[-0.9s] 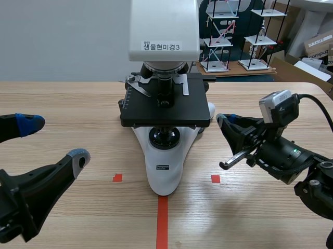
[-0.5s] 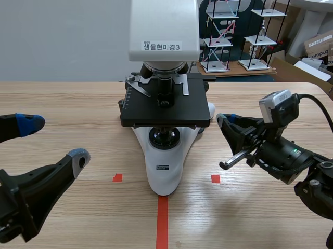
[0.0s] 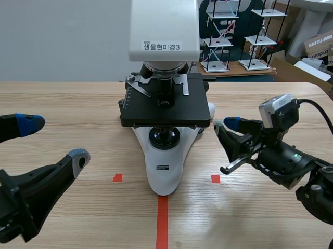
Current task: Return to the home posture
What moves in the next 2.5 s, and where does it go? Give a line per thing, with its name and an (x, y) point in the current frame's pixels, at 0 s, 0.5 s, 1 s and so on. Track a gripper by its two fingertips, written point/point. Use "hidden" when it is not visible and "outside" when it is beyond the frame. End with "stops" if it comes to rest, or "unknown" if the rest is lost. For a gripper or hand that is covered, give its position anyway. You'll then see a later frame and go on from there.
robot's right gripper: (221, 126)/(230, 122) (242, 155)/(271, 136) (260, 176)/(301, 137) (269, 170)/(314, 126) stops

